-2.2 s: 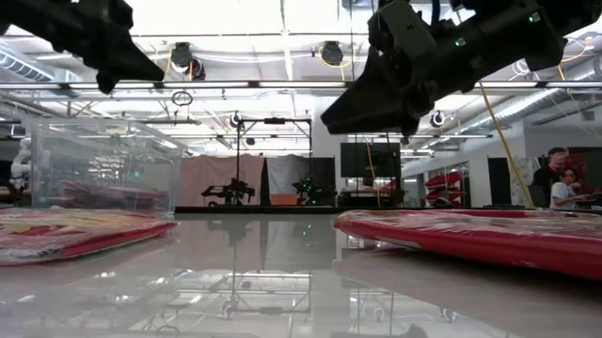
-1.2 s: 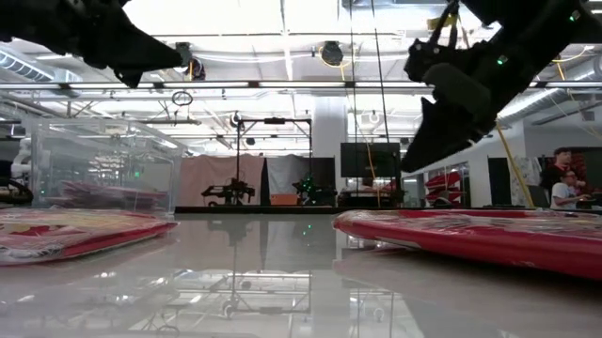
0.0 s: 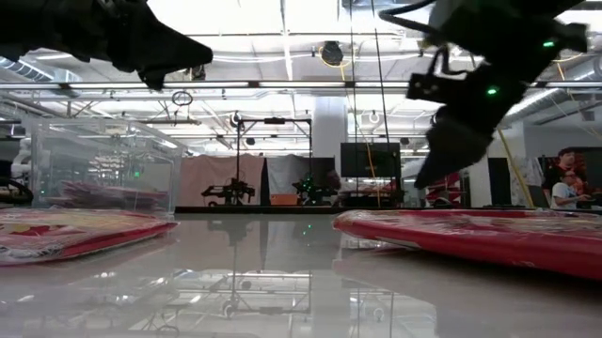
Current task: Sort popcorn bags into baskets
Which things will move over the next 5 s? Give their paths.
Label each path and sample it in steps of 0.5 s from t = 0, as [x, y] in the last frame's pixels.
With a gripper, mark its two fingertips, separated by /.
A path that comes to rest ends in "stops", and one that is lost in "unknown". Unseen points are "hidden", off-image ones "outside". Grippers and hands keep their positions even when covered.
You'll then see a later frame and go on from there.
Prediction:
red popcorn bag: [461, 217] [461, 217] [461, 217] [435, 205] [392, 186] [355, 169] [346, 164] [349, 160] [356, 159] [344, 142] [308, 88]
robot's left gripper: [211, 57]/[210, 54] [215, 60]/[213, 58] [215, 65]/[214, 62] [216, 66]/[216, 63] [224, 77]/[224, 75] [240, 83]/[241, 77] [297, 141]/[312, 135] [331, 136]/[341, 128] [337, 138]/[340, 136] [326, 121]/[327, 119] [295, 48]/[295, 45]
robot's right gripper: [416, 183]/[423, 172] [402, 194]/[403, 192] [420, 209]/[418, 210] [424, 216]/[423, 216] [352, 170]/[352, 170] [320, 118]/[320, 118] [320, 110]/[320, 110] [318, 100]/[318, 100] [318, 97]/[318, 97] [354, 80]/[358, 89] [367, 98]/[366, 115]

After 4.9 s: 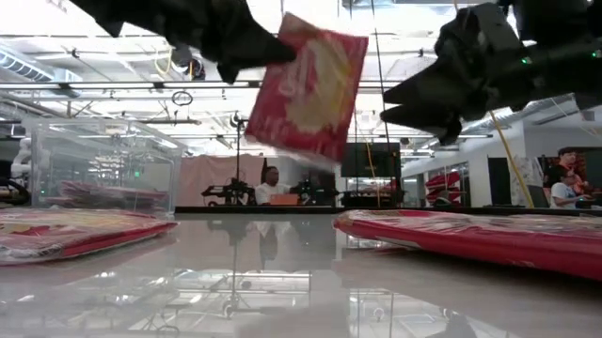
red popcorn bag: [308, 90] [309, 81] [309, 74] [310, 68] [310, 68] [261, 43] [193, 57] [152, 71] [134, 93] [132, 132] [131, 147]
robot's left gripper: [292, 58]/[292, 56] [292, 49]/[292, 46] [277, 69]/[276, 59] [304, 44]/[300, 17] [306, 44]/[306, 41] [258, 29]/[257, 25] [190, 42]/[190, 40] [158, 65]/[158, 63] [139, 86]/[141, 86] [137, 120]/[139, 119] [133, 136]/[136, 135]
robot's right gripper: [381, 100]/[380, 116] [317, 83]/[320, 94] [318, 80]/[319, 83] [319, 74]/[319, 75] [318, 71]/[319, 74] [325, 68]/[328, 82] [333, 71]/[335, 86] [330, 75]/[332, 88] stops

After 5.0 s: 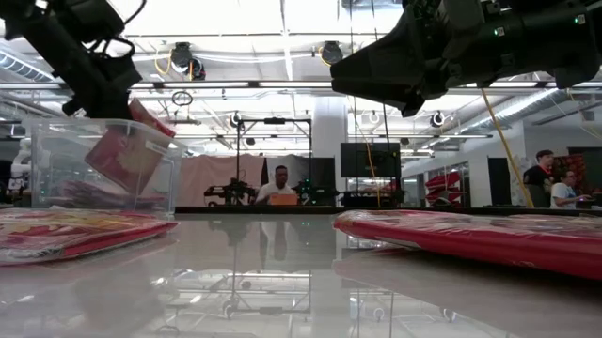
red popcorn bag: [131, 147] [135, 167] [110, 183] [105, 186] stops
red popcorn bag: [70, 233] [70, 233] [70, 233] [70, 233] [70, 233] [70, 233] [70, 233] [70, 233] [73, 223] [62, 210] [130, 159]
robot's left gripper: [133, 136]/[136, 135] [126, 138]/[139, 138] [140, 118]/[153, 115] [172, 93]/[174, 83] [163, 51]/[153, 33] [133, 49]/[115, 31] [117, 61]/[93, 45] outside outside [23, 227]/outside [56, 200]/[7, 205]
robot's right gripper: [330, 75]/[332, 88] [330, 75]/[332, 87] [329, 74]/[332, 87] [294, 80]/[302, 94] [282, 37]/[291, 63] [236, 164]/[251, 183] [173, 201]/[195, 218] [174, 217]/[196, 231] [165, 210]/[186, 226] [141, 180]/[161, 198] [147, 165]/[148, 166]

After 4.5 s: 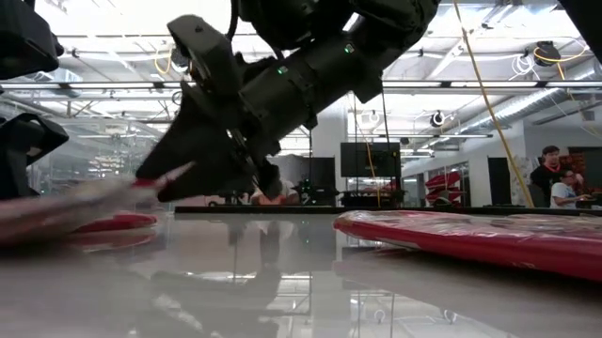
red popcorn bag: [62, 210] [130, 159] [198, 107] [250, 58] [237, 17] [235, 17] [216, 20] [192, 25] [167, 53] [146, 92] [131, 125]
robot's left gripper: [23, 227]/outside [56, 200]/[7, 205] [130, 50]/[116, 36] [173, 30]/[162, 2] outside outside outside outside [162, 38]/[162, 37] [144, 86]/[145, 86] [129, 124]/[133, 124]
robot's right gripper: [141, 180]/[161, 198] [147, 165]/[148, 166] [229, 76]/[229, 76] outside outside outside outside [313, 15]/[321, 27] [315, 41]/[321, 43] [330, 66]/[336, 68] [337, 74]/[342, 76]

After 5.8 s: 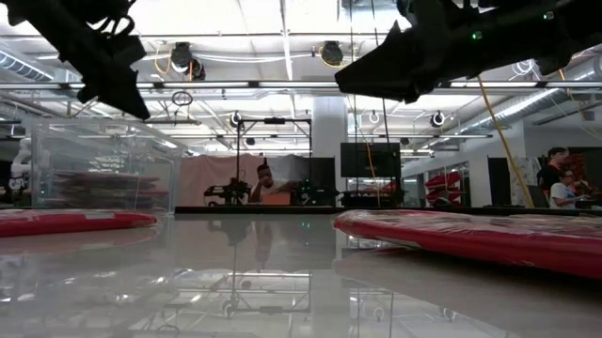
red popcorn bag: [68, 222] [68, 222] [68, 222] [68, 222] [69, 222] [83, 207] [120, 141] [153, 96] [186, 52] [215, 23] [241, 5]
robot's left gripper: [146, 119]/[148, 118] [155, 87]/[154, 85] [85, 85]/[72, 76] outside outside [6, 221]/[3, 222] [114, 61]/[113, 61] [151, 29]/[151, 29] outside outside outside
robot's right gripper: [335, 79]/[340, 88] [312, 78]/[318, 91] [311, 100]/[316, 111] [311, 100]/[316, 111] [311, 100]/[316, 111] [309, 94]/[315, 106] [294, 91]/[301, 104] [227, 84]/[249, 96] [244, 101]/[267, 108] [221, 77]/[236, 98] [225, 39]/[238, 61]

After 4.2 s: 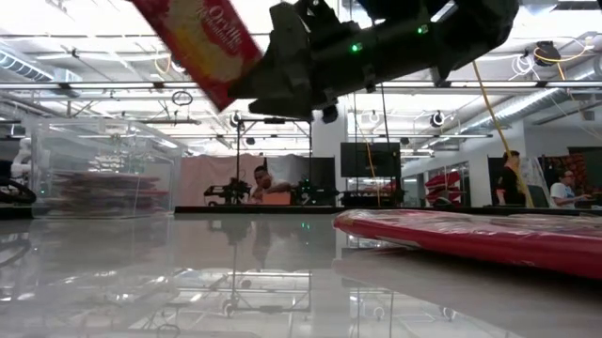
red popcorn bag: [199, 34] [226, 16] [248, 2] [253, 3] [261, 11] [272, 30] [292, 100] [309, 153] [315, 167] [315, 163] [315, 158]
robot's left gripper: outside outside outside outside outside outside [230, 16]/outside [272, 90]/[272, 70] [293, 119]/[294, 100] [304, 147]/[305, 130] [306, 137]/[306, 135]
robot's right gripper: [231, 98]/[251, 112] [220, 53]/[234, 74] [225, 40]/[238, 62] [227, 7]/[237, 30] [232, 14]/[233, 16] [261, 49]/[261, 49] [306, 128]/[306, 129] [339, 177]/[339, 177] [353, 190]/[353, 191] stops

